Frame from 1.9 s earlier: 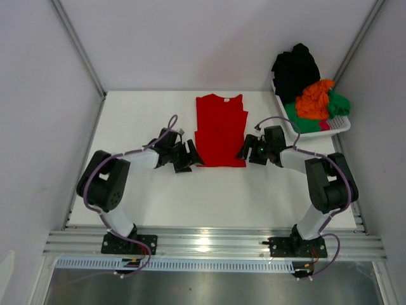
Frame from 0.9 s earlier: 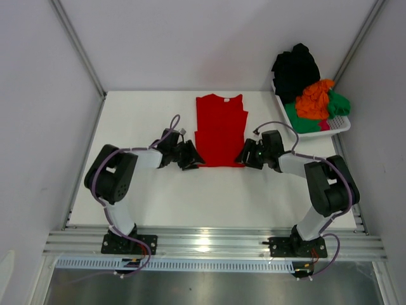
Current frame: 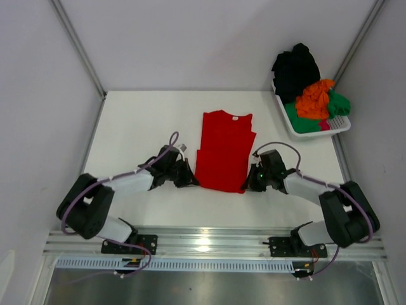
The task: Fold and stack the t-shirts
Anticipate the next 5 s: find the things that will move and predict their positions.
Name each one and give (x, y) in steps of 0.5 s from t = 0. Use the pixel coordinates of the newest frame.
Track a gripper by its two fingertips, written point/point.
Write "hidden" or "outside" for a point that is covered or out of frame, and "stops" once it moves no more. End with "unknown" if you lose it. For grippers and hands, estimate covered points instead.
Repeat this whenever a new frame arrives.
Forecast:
red t-shirt: (225, 151) (223, 157) (223, 153) (224, 151) (224, 148) (224, 146) (224, 146) (225, 145) (225, 140) stops
robot's left gripper: (199, 184)/(199, 184) (194, 190)/(194, 190) (199, 156)/(199, 156) (205, 143)/(205, 143) (206, 138)/(206, 138) (190, 133)/(203, 121) (205, 127)/(205, 127) (210, 138)/(210, 138) (207, 135)/(207, 135) (204, 133)/(206, 131) (186, 111)/(198, 100)
robot's right gripper: (242, 187)/(242, 187) (248, 189)/(248, 189) (249, 158)/(249, 158) (248, 146)/(248, 146) (246, 133)/(247, 134) (237, 111)/(245, 115) (241, 126)/(241, 126) (237, 133)/(237, 133) (233, 126)/(235, 127) (223, 116)/(235, 121) (237, 96)/(252, 98)

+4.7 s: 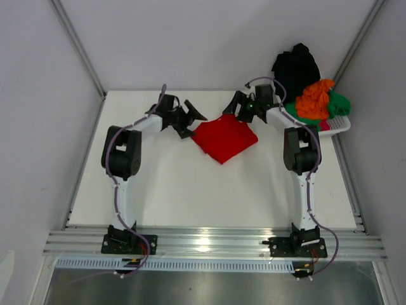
red t-shirt: (224, 137) (224, 137) (224, 137) (224, 137) (224, 137) (222, 138) (217, 141) stops
robot's left gripper: (197, 133)/(207, 120) (180, 124)/(193, 115) (174, 146)/(189, 138) (173, 153)/(188, 146) (171, 154)/(186, 147) (167, 155)/(183, 148) (160, 148)/(178, 140) (155, 137)/(170, 128) (170, 140)/(183, 131) (179, 143)/(193, 133) (180, 140)/(194, 132)
robot's right gripper: (224, 112)/(236, 118) (245, 112)/(260, 114) (241, 142)/(256, 144) (242, 133)/(258, 130) (242, 137)/(257, 134) (238, 144)/(252, 143) (224, 155)/(239, 155) (245, 118)/(263, 124) (241, 131)/(258, 137) (238, 134)/(253, 140) (242, 128)/(257, 134)

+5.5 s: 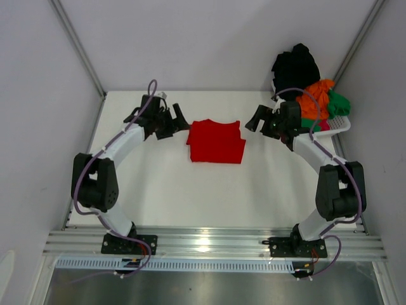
red t-shirt: (216, 142) (216, 142) (216, 142) (216, 142) (216, 140) (204, 136) (176, 127) (148, 118) (120, 110) stops
robot's left gripper: (174, 134)/(190, 128) (182, 141)/(198, 133) (190, 145)/(203, 135) (194, 145)/(205, 135) (199, 140)/(199, 140) (189, 129)/(189, 129) (146, 98)/(146, 98) (113, 105)/(113, 105) (106, 101)/(107, 101) (92, 98)/(112, 96) (113, 95)/(136, 91)
robot's right gripper: (247, 125)/(263, 131) (250, 128)/(267, 133) (249, 131)/(266, 137) (250, 131)/(267, 138) (250, 122)/(266, 129) (251, 120)/(269, 126) (263, 109)/(283, 116) (260, 113)/(279, 121) (249, 109)/(267, 116) (243, 111)/(261, 116) (241, 94)/(261, 97)

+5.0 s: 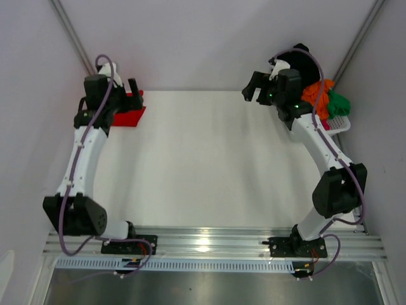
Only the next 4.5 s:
robot's left gripper: (120, 102)/(142, 99) (129, 121)/(151, 120) (130, 120)/(152, 118) (136, 123)/(155, 121) (142, 126)/(158, 123) (143, 128)/(159, 125) (139, 131)/(156, 130) (136, 129)/(154, 129) (127, 131)/(148, 131) unknown
robot's right gripper: (243, 92)/(263, 94) (241, 101)/(259, 105) (241, 96)/(259, 100) (246, 94)/(264, 98) (246, 103)/(264, 108) (247, 104)/(265, 108) (246, 110)/(265, 113) stops

